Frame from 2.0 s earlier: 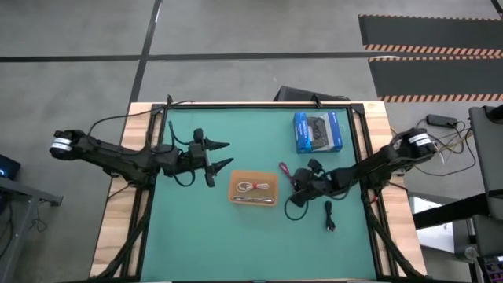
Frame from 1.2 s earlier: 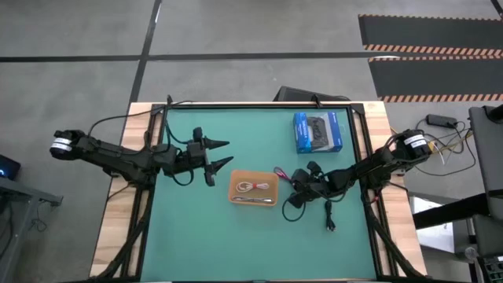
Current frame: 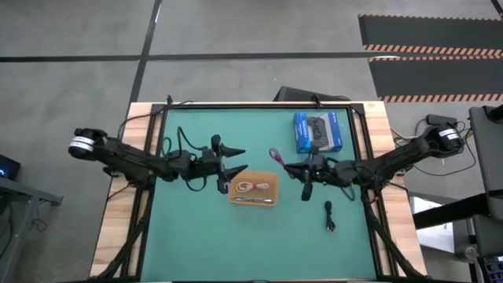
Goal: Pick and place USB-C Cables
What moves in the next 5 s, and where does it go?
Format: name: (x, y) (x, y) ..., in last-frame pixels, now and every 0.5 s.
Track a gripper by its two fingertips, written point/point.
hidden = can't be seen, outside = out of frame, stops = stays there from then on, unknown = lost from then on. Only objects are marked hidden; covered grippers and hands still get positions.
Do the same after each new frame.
red coiled cable: (280, 161) (278, 164) (276, 167) (275, 170) (274, 171) (274, 170) (270, 170) (267, 169) (260, 170) (254, 174) (251, 178)
robot's left gripper: (246, 152)/(248, 165) (262, 159)/(263, 172) (274, 162)/(275, 176) (278, 163)/(279, 176) (281, 166)/(282, 174) (281, 170)/(281, 171) (281, 171)/(281, 172) (275, 170)/(275, 171) (264, 171)/(264, 172) (255, 176)/(255, 176) (247, 185)/(247, 186)
robot's right gripper: (283, 166)/(283, 166) (281, 171)/(281, 171) (277, 173)/(277, 173) (277, 173)/(277, 172) (277, 173)/(277, 173) (277, 174)/(277, 172) (277, 177)/(277, 167) (286, 174)/(285, 164) (295, 172)/(294, 162) (299, 172)/(298, 162) (299, 174)/(298, 164)

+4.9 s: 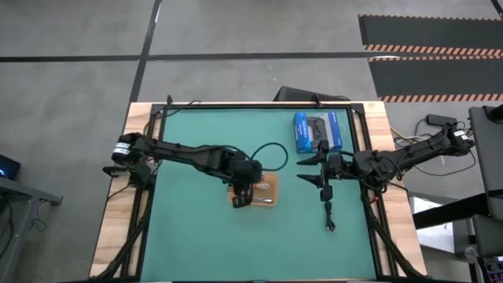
red coiled cable: (251, 178) hidden hidden (252, 189) (252, 191) stops
robot's left gripper: (248, 184)/(248, 185) (252, 185)/(252, 186) (256, 183)/(256, 184) (256, 183)/(256, 184) (254, 182)/(254, 183) (256, 182)/(256, 183) (253, 183)/(253, 184) (255, 183)/(255, 184) (256, 183)/(256, 185) (257, 182)/(257, 185) (264, 183)/(264, 186)
robot's right gripper: (299, 173)/(298, 163) (306, 173)/(305, 163) (311, 172)/(310, 162) (311, 172)/(310, 163) (310, 171)/(310, 162) (310, 171)/(310, 162) (310, 171)/(310, 162) (310, 171)/(310, 162) (310, 171)/(310, 162) (310, 171)/(310, 162) (303, 177)/(303, 169)

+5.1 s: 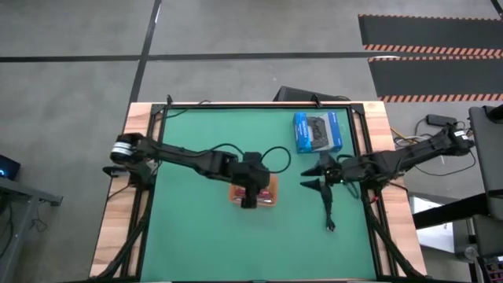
black coiled cable: (329, 216) (329, 216) hidden hidden hidden hidden hidden hidden hidden (288, 196) (288, 188)
robot's left gripper: (266, 184)/(266, 187) (264, 176)/(264, 179) (253, 168)/(252, 172) (251, 167)/(251, 170) (251, 167)/(251, 170) (251, 167)/(251, 170) (251, 167)/(251, 170) (251, 167)/(251, 170) (251, 167)/(251, 170) (253, 166)/(253, 170) (264, 171)/(264, 174)
robot's right gripper: (301, 182)/(301, 175) (299, 206)/(301, 199) (317, 218)/(323, 213) (323, 224)/(330, 220) (324, 222)/(331, 218) (324, 222)/(331, 218) (324, 222)/(327, 220) (323, 221)/(325, 220) (298, 206)/(299, 205) (284, 198)/(285, 196) (285, 188)/(286, 185)

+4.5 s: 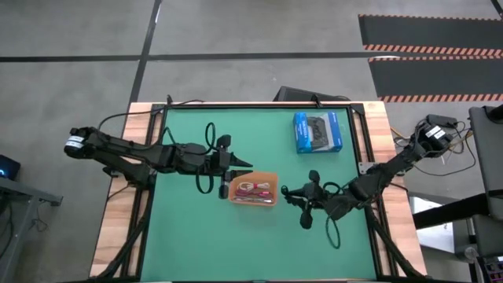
black coiled cable: (288, 196) (288, 188) (288, 180) (287, 179) (287, 179) (287, 180) (286, 180) (284, 181) (280, 180) (265, 176) (254, 178)
robot's left gripper: (253, 166)/(253, 170) (264, 171)/(264, 174) (274, 178)/(274, 181) (278, 177)/(278, 189) (284, 174)/(285, 189) (290, 176)/(291, 189) (290, 180)/(291, 186) (290, 181)/(290, 186) (284, 181)/(284, 186) (261, 176)/(262, 180) (245, 179)/(245, 183)
robot's right gripper: (284, 198)/(285, 196) (285, 188)/(286, 185) (284, 179)/(284, 176) (284, 178)/(284, 176) (284, 179)/(284, 177) (284, 179)/(284, 177) (284, 180)/(284, 177) (284, 182)/(284, 174) (291, 180)/(292, 170) (299, 180)/(298, 170) (301, 179)/(301, 169)

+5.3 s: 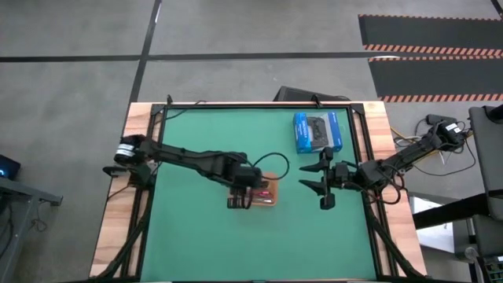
robot's left gripper: (245, 182)/(245, 186) (247, 182)/(247, 186) (247, 182)/(246, 186) (245, 183)/(245, 187) (246, 184)/(246, 188) (246, 184)/(246, 188) (247, 183)/(247, 189) (248, 182)/(248, 188) (248, 184)/(248, 190) (248, 180)/(248, 193) (252, 180)/(251, 196)

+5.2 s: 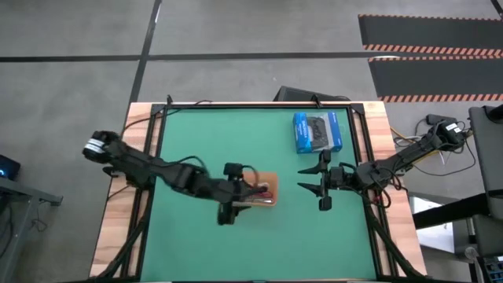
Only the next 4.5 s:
robot's left gripper: (253, 187)/(251, 204) (238, 183)/(236, 199) (226, 165)/(226, 168) (209, 163)/(209, 163) (201, 163)/(201, 164) (196, 164)/(196, 164) (197, 166)/(197, 167) stops
robot's right gripper: (298, 182)/(298, 173) (296, 179)/(296, 175) (293, 163)/(293, 163) (303, 156)/(303, 156) (309, 155)/(309, 155) (315, 144)/(315, 144) (323, 143)/(323, 143) (325, 147)/(325, 147) (319, 157)/(319, 157) (317, 159)/(317, 159)

